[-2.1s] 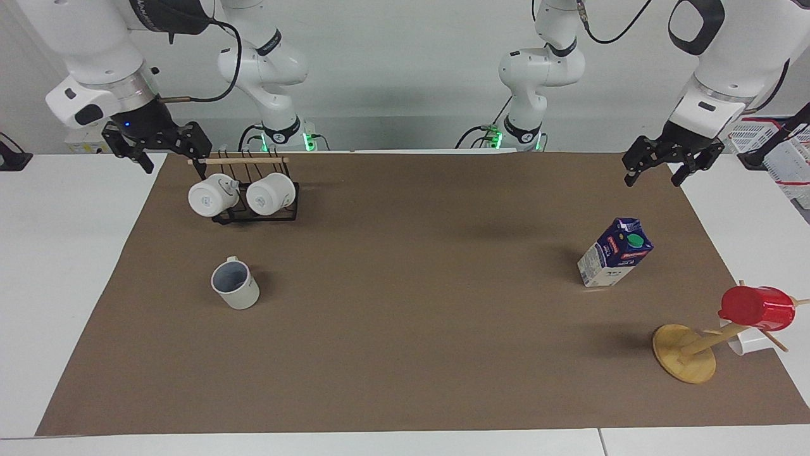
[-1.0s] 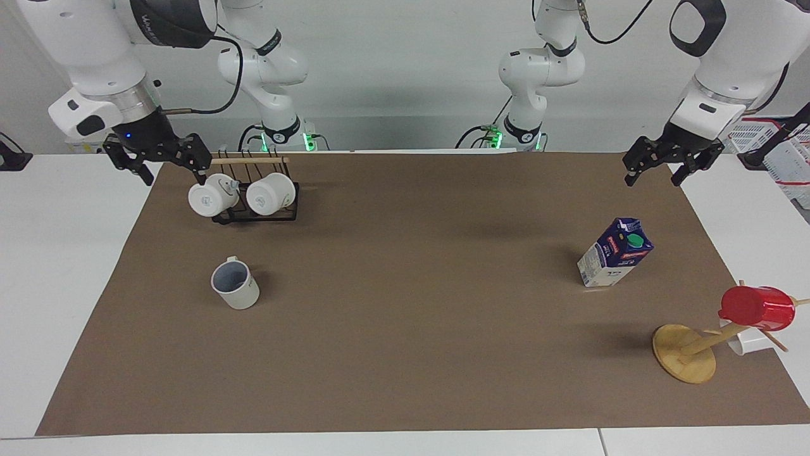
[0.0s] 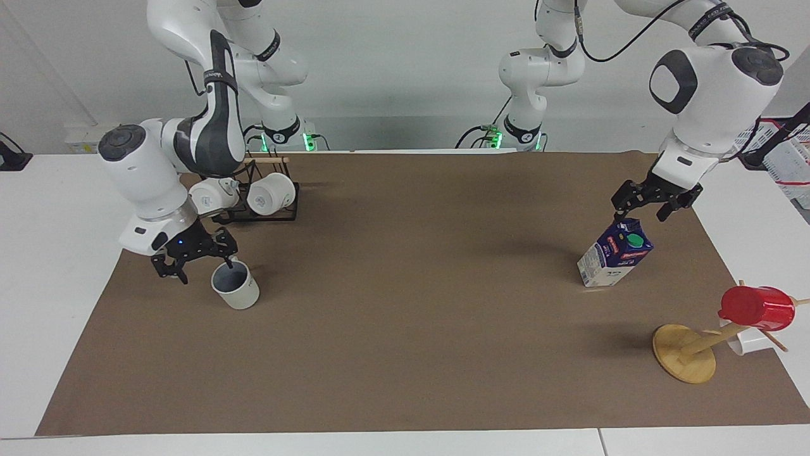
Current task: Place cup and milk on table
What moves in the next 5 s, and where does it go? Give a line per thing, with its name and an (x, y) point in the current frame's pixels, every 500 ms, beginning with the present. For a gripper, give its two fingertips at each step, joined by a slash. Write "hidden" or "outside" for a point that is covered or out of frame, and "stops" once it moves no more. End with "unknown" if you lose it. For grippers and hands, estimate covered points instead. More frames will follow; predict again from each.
white cup with dark interior: (235, 282) (235, 282) (236, 282) (245, 274) (315, 259) (360, 258) (382, 262) stops
blue and white milk carton: (615, 253) (615, 253) (615, 253) (613, 255) (623, 248) (627, 243) (629, 242) (609, 246) (520, 250) (454, 254) (432, 257)
robot's left gripper: (621, 219)/(660, 218) (616, 238)/(653, 236) (611, 242)/(647, 240) (620, 244)/(636, 243) (632, 234)/(649, 233) (637, 227)/(654, 226) (637, 227)/(654, 225) (616, 229)/(633, 228) (520, 234)/(537, 232) (448, 237)/(464, 233) (426, 243)/(442, 240)
robot's right gripper: (187, 280)/(228, 266) (194, 289)/(234, 275) (218, 292)/(235, 285) (225, 282)/(227, 282) (301, 263)/(303, 262) (352, 261)/(354, 261) (366, 265)/(368, 265) (363, 267)/(366, 266) (329, 265)/(363, 263) (254, 229)/(297, 231) (198, 203)/(242, 206)

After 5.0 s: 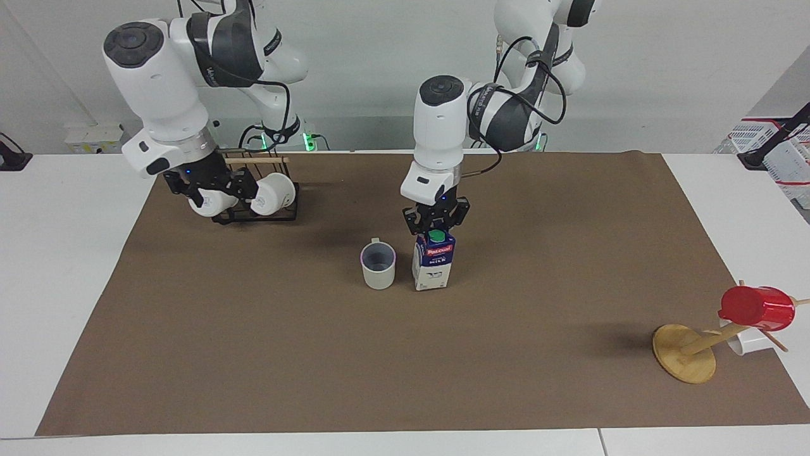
robot's left gripper: (426, 243)/(442, 239) (418, 240)/(434, 237) (411, 238)/(428, 236) (411, 240)/(428, 238) (400, 237)/(438, 231) (446, 220)/(486, 212) (552, 216)/(592, 211) (629, 187)/(670, 184) (630, 183)/(672, 182) (630, 184)/(671, 183) (629, 177)/(669, 176)
robot's right gripper: (202, 204)/(246, 207) (163, 175)/(209, 179) (162, 166)/(211, 168) stops

